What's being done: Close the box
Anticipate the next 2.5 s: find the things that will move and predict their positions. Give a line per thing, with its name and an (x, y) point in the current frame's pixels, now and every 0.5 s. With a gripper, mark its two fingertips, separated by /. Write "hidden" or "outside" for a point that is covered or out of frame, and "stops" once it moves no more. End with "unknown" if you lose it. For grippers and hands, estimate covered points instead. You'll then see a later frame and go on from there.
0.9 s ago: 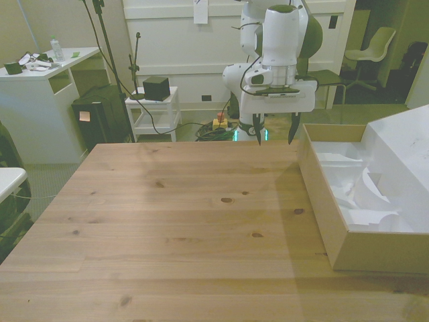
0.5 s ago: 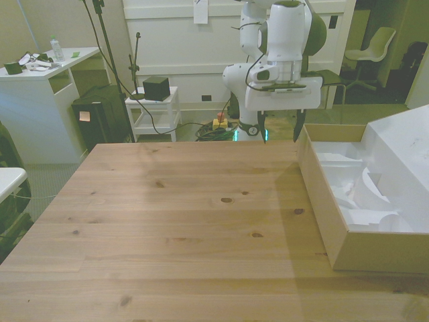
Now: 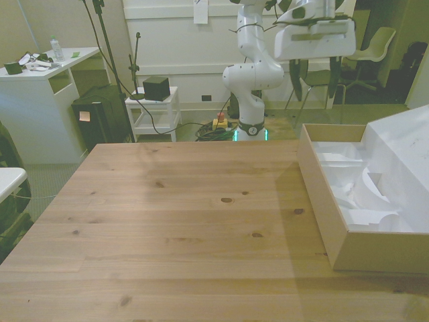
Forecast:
robot gripper: (300, 101)/(331, 98) (401, 60)/(421, 58) outside outside outside (381, 82)/(404, 91)

